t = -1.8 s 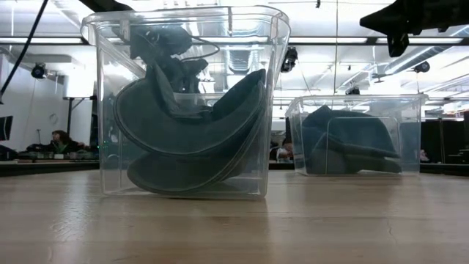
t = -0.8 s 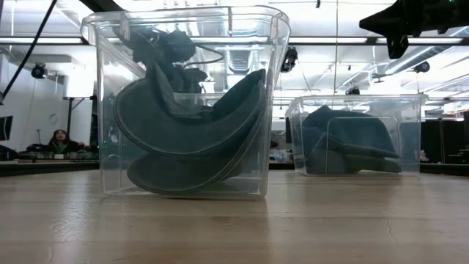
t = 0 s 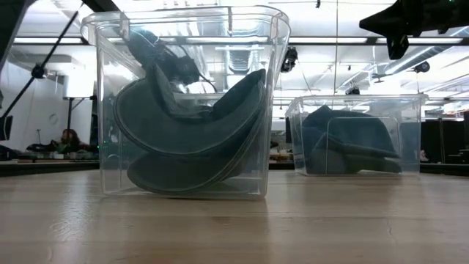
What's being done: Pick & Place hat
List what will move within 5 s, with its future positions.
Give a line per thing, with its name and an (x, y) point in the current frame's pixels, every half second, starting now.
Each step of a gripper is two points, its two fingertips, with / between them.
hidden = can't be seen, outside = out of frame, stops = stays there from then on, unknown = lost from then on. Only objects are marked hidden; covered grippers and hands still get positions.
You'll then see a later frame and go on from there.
dark baseball cap: hidden hidden hidden hidden hidden (179, 71) (192, 1) hidden (227, 5) (260, 23) (260, 25)
robot's left gripper: (184, 144)/(197, 138) (178, 163)/(192, 159) (178, 165)/(192, 162) (188, 163)/(195, 160) (188, 153)/(188, 153) (182, 80)/(182, 80) outside outside (214, 6)/(214, 6) (239, 27)/(239, 27) (238, 28)/(238, 28)
robot's right gripper: (359, 25)/(359, 25) (359, 25)/(359, 25) (359, 25)/(359, 26) (359, 26)/(359, 26) (359, 26)/(359, 26) (359, 26)/(359, 26) (359, 26)/(359, 26) (359, 26)/(359, 26) (354, 21)/(354, 21) (329, 21)/(329, 25) (303, 16)/(307, 26)

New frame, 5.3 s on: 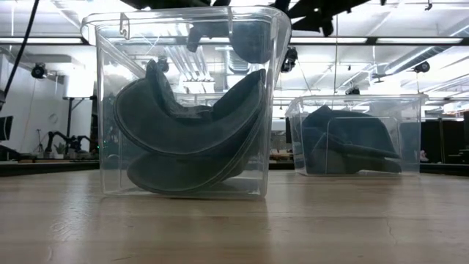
dark baseball cap: (260, 27) (261, 29) (265, 33) (279, 33) hidden (309, 1) (324, 18) (334, 42) (333, 59) (348, 79) (353, 90)
robot's left gripper: (236, 29)/(236, 29) (236, 30)/(236, 30) (236, 33)/(237, 31) (235, 34)/(238, 31) (203, 69)/(205, 67) (187, 100)/(189, 100) (186, 85)/(187, 83) (160, 78)/(161, 75) (156, 76)/(157, 73) stops
robot's right gripper: (285, 17)/(290, 28) (268, 25)/(273, 32) (270, 35)/(270, 35) (282, 35)/(282, 35) (306, 11)/(306, 11) outside (321, 6)/(321, 6) (345, 47)/(345, 47) (325, 62)/(325, 62) (348, 79)/(348, 79) (352, 92)/(352, 92)

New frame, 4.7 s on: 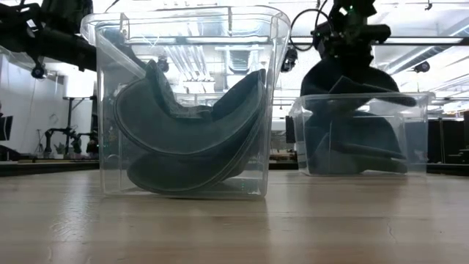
dark baseball cap: (353, 87) (353, 92) (362, 104) (360, 105) (360, 106) (360, 106) (360, 106) (361, 117) (363, 127) stops
clear plastic bin: (362, 134) (364, 133) (375, 132) stops
robot's right gripper: (353, 88)/(353, 88) (351, 95)/(351, 95) (360, 103)/(359, 105) (365, 90)/(361, 96) (341, 72)/(340, 74) (336, 88)/(336, 88) (333, 58)/(333, 58) (336, 86)/(336, 86) (338, 110)/(338, 110) (341, 133)/(341, 133) (326, 104)/(326, 104)

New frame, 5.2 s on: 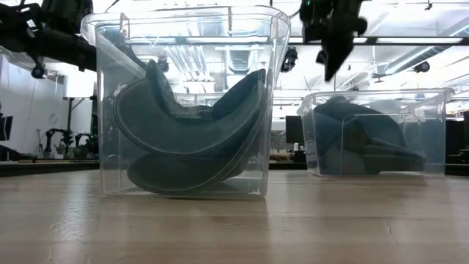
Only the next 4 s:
robot's left gripper: (156, 77)/(157, 74) (156, 76)/(157, 74) (157, 46)/(157, 42) (144, 5)/outside (132, 9)/(128, 3) (115, 42)/(112, 37) (109, 49)/(105, 45) (109, 52)/(104, 47) (122, 76)/(120, 73)
robot's right gripper: (327, 84)/(327, 84) (334, 32)/(334, 32) (361, 26)/(361, 26) (373, 1)/(373, 1) (373, 32)/(373, 32) (362, 59)/(362, 59) (356, 69)/(356, 69) stops

